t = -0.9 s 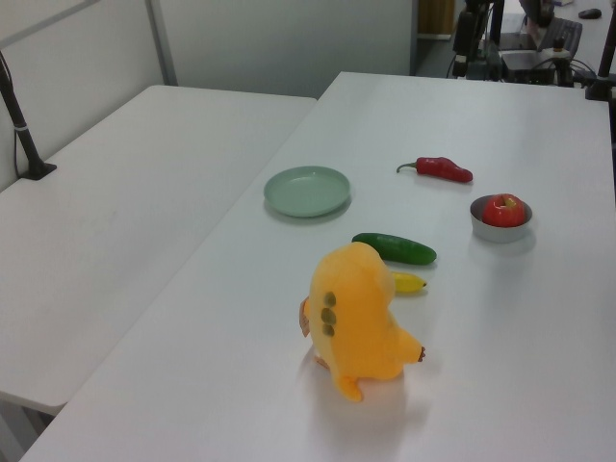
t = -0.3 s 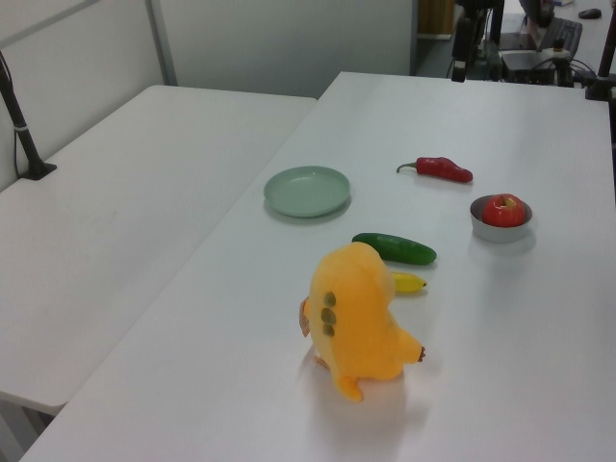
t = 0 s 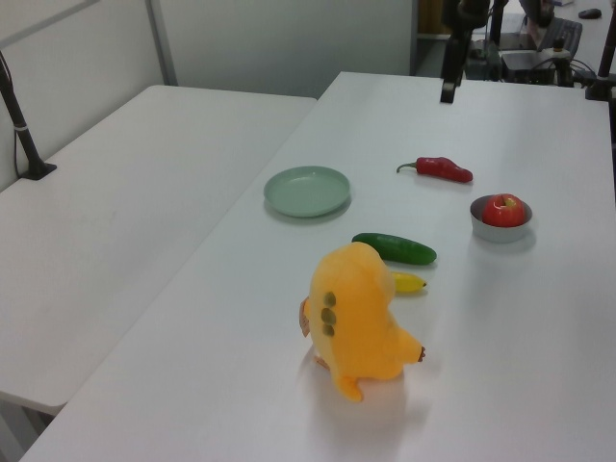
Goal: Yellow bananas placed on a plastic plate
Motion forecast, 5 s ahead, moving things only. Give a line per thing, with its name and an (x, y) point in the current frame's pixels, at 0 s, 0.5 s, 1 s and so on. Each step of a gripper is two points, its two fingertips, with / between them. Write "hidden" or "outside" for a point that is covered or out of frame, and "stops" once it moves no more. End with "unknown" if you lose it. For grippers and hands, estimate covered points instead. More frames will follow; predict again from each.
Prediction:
yellow banana: (377, 277) (377, 277) (377, 277) (377, 277) (377, 277) (374, 269) (364, 242) (348, 168) (340, 140) (322, 156) (311, 170)
gripper: (453, 88)/(446, 104) (414, 154)/(407, 174) (383, 228)/(371, 254) (379, 255)/(368, 282) (379, 267)/(371, 293) (376, 279)/(373, 288) (365, 248)/(361, 257) (347, 168)/(342, 175) (343, 142)/(340, 148) (325, 163)/(323, 169) (311, 174)/(310, 181)

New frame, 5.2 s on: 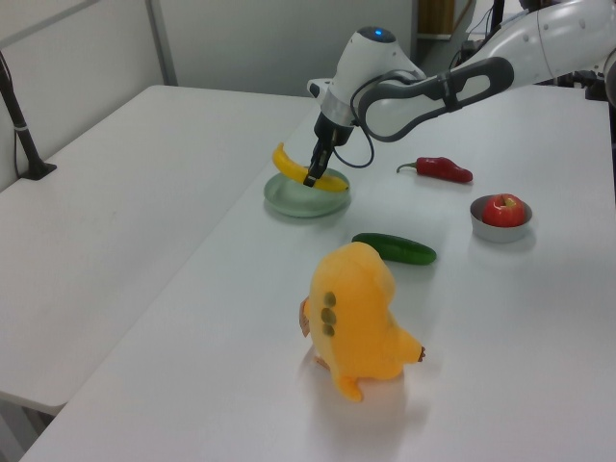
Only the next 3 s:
yellow banana: (308, 174) (304, 192) stops
gripper: (310, 178)/(308, 185) (309, 185)/(306, 197) (311, 175)/(305, 198) (311, 155)/(305, 178) (391, 82)/(381, 101) (468, 59)/(459, 76) (484, 69)/(477, 86)

